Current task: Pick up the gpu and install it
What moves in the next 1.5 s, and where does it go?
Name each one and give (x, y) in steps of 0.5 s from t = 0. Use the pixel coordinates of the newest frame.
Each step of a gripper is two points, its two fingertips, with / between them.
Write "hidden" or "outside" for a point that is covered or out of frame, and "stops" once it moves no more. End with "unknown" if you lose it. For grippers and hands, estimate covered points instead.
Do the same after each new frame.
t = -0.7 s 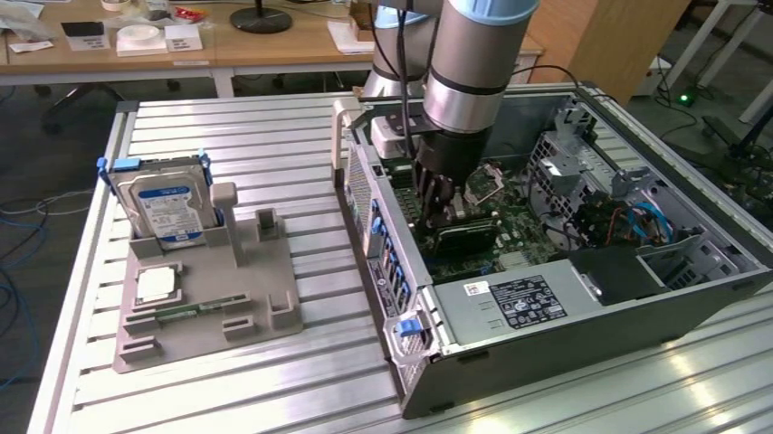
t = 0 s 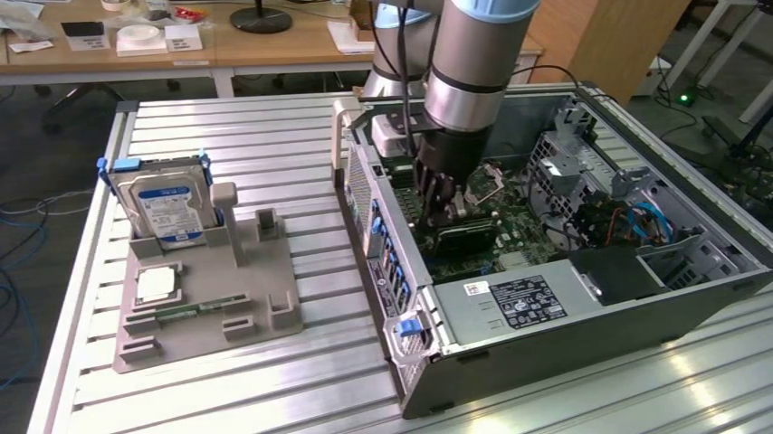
gripper: (425, 231)/(425, 232) (427, 230)/(427, 230) (441, 228)/(441, 228) (450, 226)/(450, 227)

